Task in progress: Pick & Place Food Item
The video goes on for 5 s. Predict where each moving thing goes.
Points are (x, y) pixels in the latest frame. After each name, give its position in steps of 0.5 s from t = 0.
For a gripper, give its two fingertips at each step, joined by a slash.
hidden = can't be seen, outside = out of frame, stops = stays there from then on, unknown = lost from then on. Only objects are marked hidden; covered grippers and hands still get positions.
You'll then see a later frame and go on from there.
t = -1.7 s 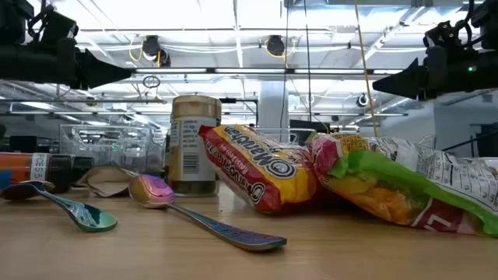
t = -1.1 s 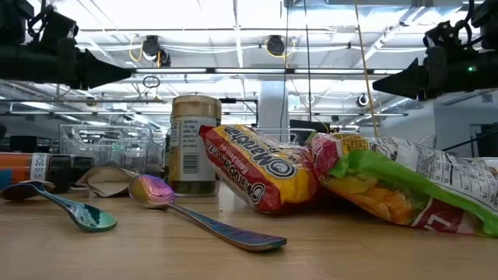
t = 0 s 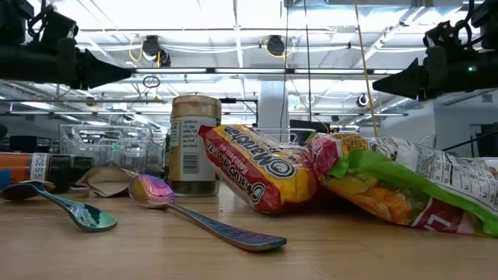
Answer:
robot's left gripper: (132, 75)/(133, 74) (132, 75)/(133, 74) (132, 75)/(133, 74) (132, 75)/(133, 74) (132, 75)/(133, 74) (132, 72)/(133, 70) (133, 68)/(131, 61) (125, 22)/outside (148, 8)/outside (136, 69)/(129, 58) (65, 117)/(60, 111)
robot's right gripper: (373, 100)/(374, 100) (373, 100)/(374, 100) (373, 100)/(374, 100) (373, 100)/(374, 100) (372, 90)/(373, 92) (372, 89)/(373, 91) (371, 65)/(371, 70) (367, 22)/(358, 44) outside (316, 5)/(306, 28) (317, 28)/(307, 47)

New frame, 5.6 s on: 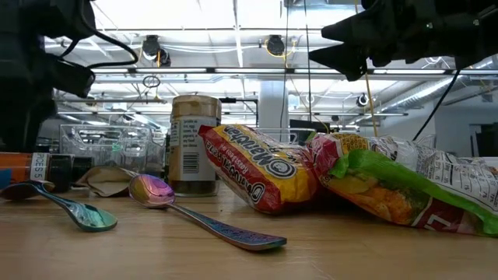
purple-label spice bottle: (49, 170) (49, 170) (49, 170) (51, 170) (52, 170) (40, 170) (55, 155) (101, 93) (168, 42) (226, 2) (249, 4)
robot's left gripper: (22, 157)/(11, 155) (38, 157)/(28, 155) (27, 173)/(17, 173) (36, 177)/(26, 175) (22, 188)/(8, 193) (25, 189)/(8, 194) (50, 172)/(38, 172) (114, 111)/(103, 107) (203, 43)/(195, 32) (249, 8)/outside (280, 14)/outside
robot's right gripper: (317, 32)/(307, 54) (313, 39)/(307, 59) (314, 41)/(307, 60) (314, 45)/(308, 63) (315, 47)/(309, 66) (315, 47)/(309, 67) (314, 46)/(308, 65) (312, 26)/(306, 49) (291, 26)/(288, 50) (253, 21)/(257, 43) (253, 18)/(257, 41)

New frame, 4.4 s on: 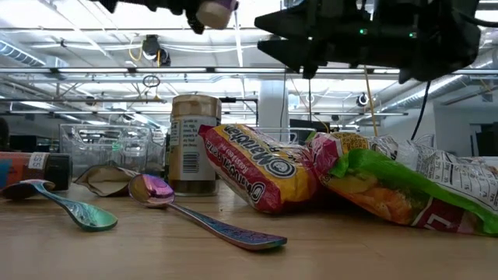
purple-label spice bottle: (221, 2) (244, 3) (263, 5) (263, 6) (263, 7) (262, 11) (260, 19) (258, 23) stops
robot's left gripper: (241, 6)/outside (277, 13)/outside (281, 12)/outside (281, 14)/outside (280, 14)/outside (279, 11)/outside outside (273, 3)/outside (266, 16)/outside stops
robot's right gripper: (254, 23)/(257, 45) (253, 17)/(257, 41) (253, 19)/(257, 42) (254, 24)/(256, 39) (254, 24)/(256, 39) (253, 28)/(256, 44) (252, 38)/(254, 54) (250, 45)/(254, 60) stops

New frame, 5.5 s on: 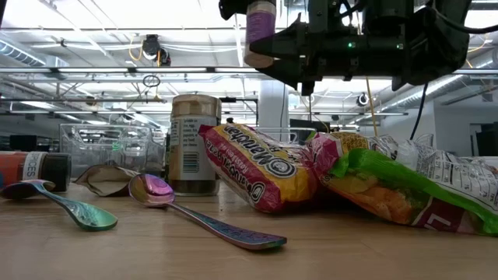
purple-label spice bottle: (261, 27) (254, 35) (228, 42) (191, 71) (154, 86) (134, 101) (136, 125) (137, 141) (142, 151) (149, 154) (152, 156)
robot's left gripper: (265, 19)/(266, 3) (261, 21)/(262, 7) (231, 25)/(234, 15) (195, 64)/(201, 57) (149, 71)/(157, 64) (130, 84)/(141, 83) (131, 109)/(143, 107) (139, 131)/(151, 131) (140, 137)/(152, 136) (149, 137)/(161, 136) (152, 142)/(163, 142)
robot's right gripper: (250, 43)/(255, 62) (262, 31)/(266, 48) (288, 33)/(292, 46) (317, 46)/(321, 56) (325, 52)/(328, 63) (325, 44)/(328, 58) (325, 46)/(328, 60) (321, 65)/(325, 77) (320, 70)/(325, 81) (320, 74)/(325, 84) (320, 79)/(326, 89)

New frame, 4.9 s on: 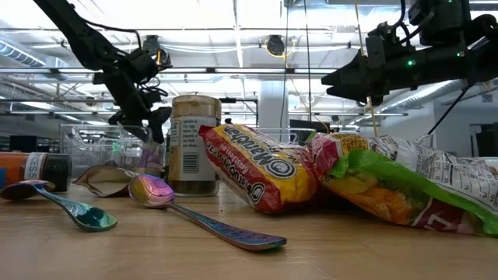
robot's left gripper: (152, 142)/(163, 142) (150, 142)/(163, 142) (149, 143)/(162, 143) (149, 140)/(163, 140) (151, 116)/(164, 115) (178, 96)/(187, 86) (204, 57)/(207, 41) (203, 45)/(198, 26) (181, 59)/(174, 42) (149, 72)/(141, 58) (126, 87)/(116, 72)
robot's right gripper: (320, 79)/(326, 89) (320, 79)/(326, 89) (320, 79)/(326, 89) (320, 79)/(326, 89) (320, 79)/(326, 88) (320, 78)/(326, 87) (320, 79)/(325, 90) (315, 84)/(322, 96) (310, 77)/(316, 90) (308, 66)/(313, 81) (304, 56)/(308, 74)

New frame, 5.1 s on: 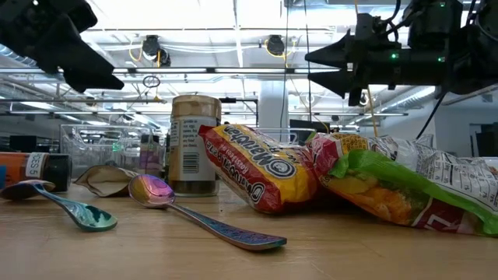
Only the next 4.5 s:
orange-label spice bottle: (23, 172) (23, 172) (23, 172) (23, 172) (23, 172) (23, 172) (21, 168) (19, 165) (72, 81) (145, 19)
robot's left gripper: (123, 86)/(112, 70) (90, 93)/(71, 68) (35, 131)/(18, 115) (9, 157)/outside outside outside outside outside (66, 105)/(56, 92) (158, 35)/(154, 22)
robot's right gripper: (304, 57)/(307, 75) (303, 59)/(307, 76) (303, 60)/(307, 78) (303, 68)/(307, 84) (302, 69)/(307, 85) (302, 72)/(307, 88) (302, 76)/(307, 91) (302, 77)/(307, 92) (302, 74)/(306, 90) (302, 33)/(299, 53)

